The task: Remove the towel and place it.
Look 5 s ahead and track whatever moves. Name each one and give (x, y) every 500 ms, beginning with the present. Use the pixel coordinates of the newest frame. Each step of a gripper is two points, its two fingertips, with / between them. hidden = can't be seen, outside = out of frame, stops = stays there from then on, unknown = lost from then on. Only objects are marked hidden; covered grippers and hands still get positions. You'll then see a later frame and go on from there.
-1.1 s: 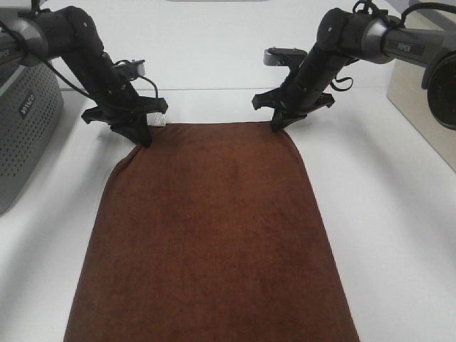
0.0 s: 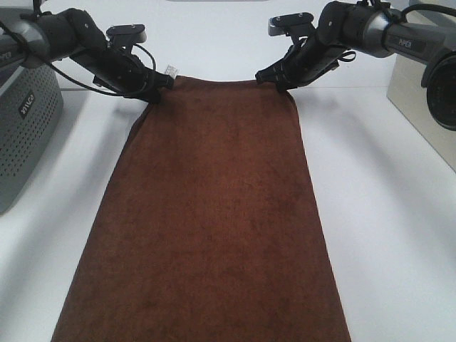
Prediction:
brown towel: (207, 228) (206, 220) (207, 217) (207, 220) (207, 224) (207, 229) stops
left gripper: (173, 82)/(171, 88) (172, 71)/(171, 77) (172, 69)/(170, 75) (172, 73)/(171, 78) (174, 83)/(172, 89) (172, 81)/(171, 87) (171, 77)/(170, 83) (167, 62)/(164, 69) outside outside outside
right gripper: (256, 76)/(259, 83) (256, 63)/(257, 69) (255, 60)/(256, 66) (254, 69)/(255, 74) (253, 72)/(254, 77) (254, 73)/(258, 80) (265, 71)/(278, 82) (275, 63)/(302, 67) (305, 32)/(347, 29) (334, 6)/(383, 2) outside

